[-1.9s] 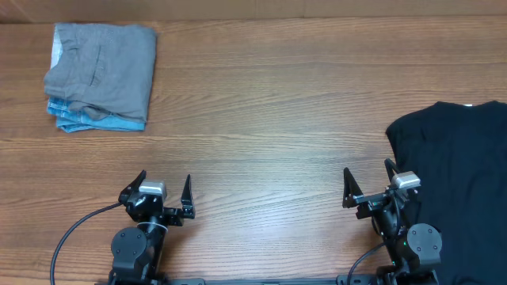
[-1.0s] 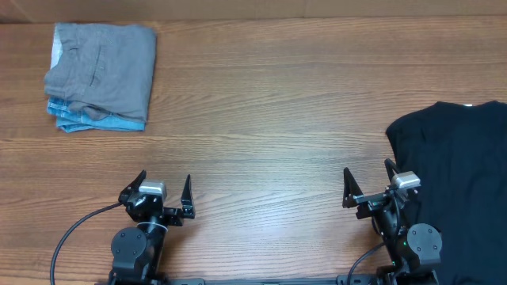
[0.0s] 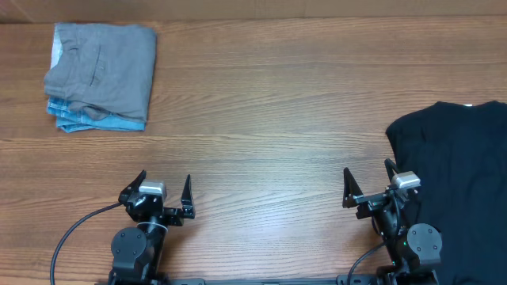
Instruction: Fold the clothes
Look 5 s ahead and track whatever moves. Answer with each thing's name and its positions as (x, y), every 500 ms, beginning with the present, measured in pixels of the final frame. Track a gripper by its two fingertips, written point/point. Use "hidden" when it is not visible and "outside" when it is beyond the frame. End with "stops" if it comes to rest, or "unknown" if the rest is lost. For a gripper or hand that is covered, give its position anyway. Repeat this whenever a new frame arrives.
robot's left gripper: (145, 173)/(187, 175) (145, 173)/(187, 175) (145, 173)/(187, 175) (152, 172)/(193, 177) (156, 162)/(200, 177) (163, 133)/(205, 141) (184, 139)/(221, 150) (198, 153)/(236, 168) (197, 154)/(235, 169) (197, 157)/(235, 171) (205, 156)/(242, 171)
robot's right gripper: (345, 170)/(385, 161) (345, 170)/(385, 161) (345, 170)/(385, 161) (344, 171)/(384, 161) (341, 177)/(379, 159) (337, 145)/(374, 137) (324, 155)/(355, 147) (325, 155)/(358, 157) (324, 154)/(356, 155) (325, 156)/(358, 158) (353, 113)/(390, 127)

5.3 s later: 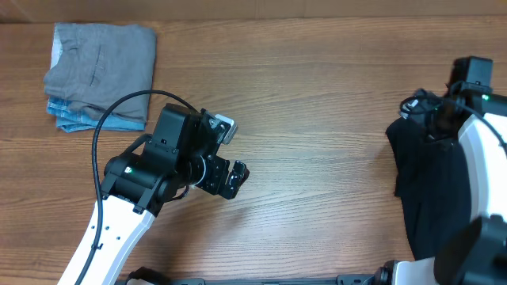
black t-shirt: (458, 188) (458, 188) (458, 188) (468, 181) (429, 179) (392, 178) (399, 176) (368, 170) (306, 167) (279, 168) (272, 166)
robot's left gripper: (209, 156)/(246, 173) (212, 150)/(249, 167) (212, 150)/(249, 166) (210, 149)/(247, 165) (185, 133)/(229, 146) (214, 117)/(253, 134) (267, 125)/(293, 147) (251, 144)/(252, 144) (138, 141)/(149, 142) (210, 89)/(216, 91) (246, 99)/(246, 99)
robot's right gripper: (404, 114)/(431, 136) (392, 139)/(410, 152) (403, 146)/(404, 146) (434, 93)/(434, 93) (322, 86)/(323, 86) (344, 76)/(368, 83) (378, 96)/(409, 107) (389, 97)/(420, 109) (395, 92)/(427, 107) (396, 93)/(429, 109) (395, 105)/(429, 121)

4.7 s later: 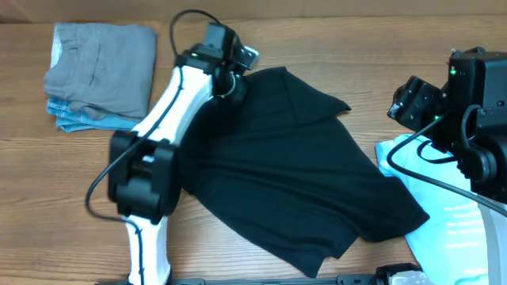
black t-shirt: (279, 168) (267, 165) (255, 162) (246, 160) (246, 160) (246, 160) (246, 160) (248, 157) (267, 144) (279, 137) (279, 137)
robot's left gripper: (241, 92)/(242, 93) (232, 92)/(233, 92) (167, 81)/(169, 81) (154, 36)/(172, 38) (160, 68)/(182, 70) (159, 74)/(183, 76) (155, 75)/(187, 78) (156, 75)/(188, 78) (155, 75)/(188, 78) (141, 100)/(181, 103) (145, 133)/(186, 130)
robot's right gripper: (396, 97)/(429, 113) (394, 107)/(428, 123) (371, 112)/(404, 125) (394, 126)/(418, 142) (390, 157)/(395, 161) (426, 131)/(441, 153) (371, 143)/(390, 160) (371, 146)/(372, 146) (405, 61)/(418, 71) (402, 78)/(424, 95) (377, 155)/(397, 176)

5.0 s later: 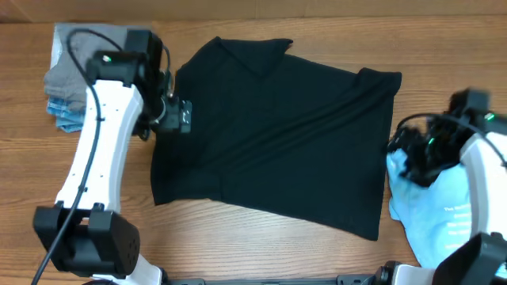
robot's left gripper: (145, 133)/(186, 130) (154, 152)/(193, 149) (154, 152)/(193, 150) (148, 160)/(187, 156) (153, 170)/(191, 165) (154, 177)/(191, 170) (157, 164)/(192, 158) (150, 158)/(184, 157) (159, 163)/(176, 163) (154, 176)/(181, 173) (141, 174)/(179, 168)
robot's right gripper: (377, 155)/(397, 176) (359, 203)/(375, 226) (367, 217)/(370, 221) (377, 222)/(377, 222) (369, 209)/(384, 233) (363, 216)/(377, 243) (363, 213)/(377, 239) (363, 209)/(379, 234) (362, 208)/(380, 234) (357, 200)/(374, 228) (356, 198)/(372, 229)

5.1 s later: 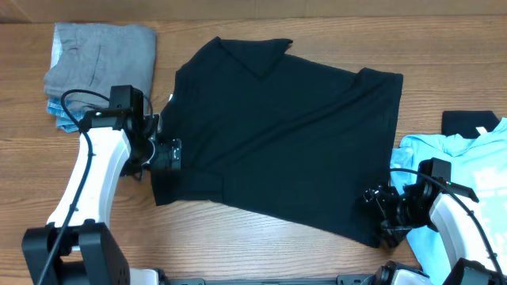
robot's left gripper: (143, 170)/(180, 164) (156, 169)/(189, 166) (169, 174)/(177, 173) (157, 174)/(185, 173) (154, 165)/(185, 165) (165, 157)/(192, 158) (163, 168)/(186, 167) (173, 176)/(173, 176) (170, 167)/(170, 167) (177, 149)/(177, 149) (174, 141)/(174, 141)
robot's right gripper: (355, 202)/(372, 232) (360, 201)/(376, 232) (362, 197)/(378, 227) (363, 198)/(380, 228) (363, 198)/(380, 228) (363, 200)/(379, 230) (363, 201)/(379, 230) (368, 210)/(382, 234) (367, 223)/(375, 238) (356, 228)/(365, 246) (357, 238)/(366, 257)

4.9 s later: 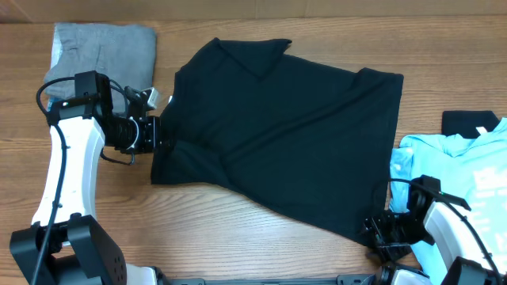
black t-shirt: (283, 135) (283, 135) (283, 130) (283, 130) (283, 129) (282, 123) (281, 119) stops
robot's left gripper: (174, 141)/(174, 141) (176, 143)/(176, 143) (181, 141)/(181, 141) (197, 144)/(197, 144) (183, 125)/(183, 125) (180, 100)/(180, 100) (190, 100)/(190, 100) (190, 89)/(190, 89) (189, 81)/(203, 83) (139, 115)/(175, 114) (152, 141)/(171, 139)
robot's right gripper: (357, 236)/(367, 256) (364, 242)/(364, 243) (375, 217)/(375, 217) (374, 218)/(374, 218) (374, 214)/(374, 214) (373, 178)/(373, 179) (374, 161)/(374, 161) (375, 157)/(375, 157) (373, 150)/(377, 160) (365, 152)/(372, 164) (363, 177)/(373, 190)

